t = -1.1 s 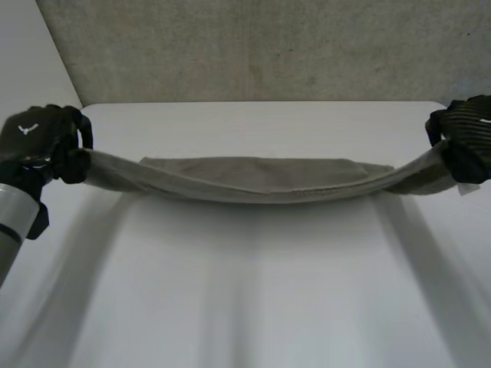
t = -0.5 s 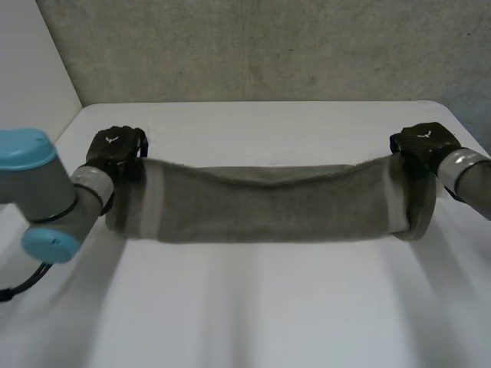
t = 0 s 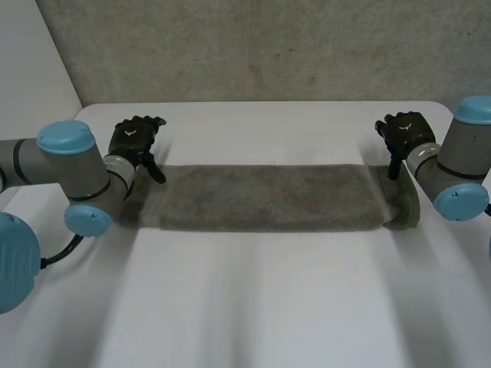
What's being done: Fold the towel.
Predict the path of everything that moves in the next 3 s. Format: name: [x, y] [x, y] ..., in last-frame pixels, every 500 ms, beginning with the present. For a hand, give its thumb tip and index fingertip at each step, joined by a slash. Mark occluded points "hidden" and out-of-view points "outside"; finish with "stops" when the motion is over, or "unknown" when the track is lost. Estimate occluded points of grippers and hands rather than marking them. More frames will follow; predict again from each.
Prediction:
gray towel: [268, 198] [268, 198] [270, 197] [330, 201] [314, 203] [285, 204] [264, 203]
left robot hand: [163, 181]/[164, 122] [158, 199]/[153, 130] [157, 208]/[149, 138] [157, 211]/[149, 140] [159, 214]/[152, 142] [163, 217]/[157, 146] [166, 191]/[160, 114]
right robot hand: [393, 177]/[378, 126] [406, 221]/[388, 162] [416, 219]/[404, 190] outside outside [348, 213]/[327, 181] [282, 218]/[262, 191]

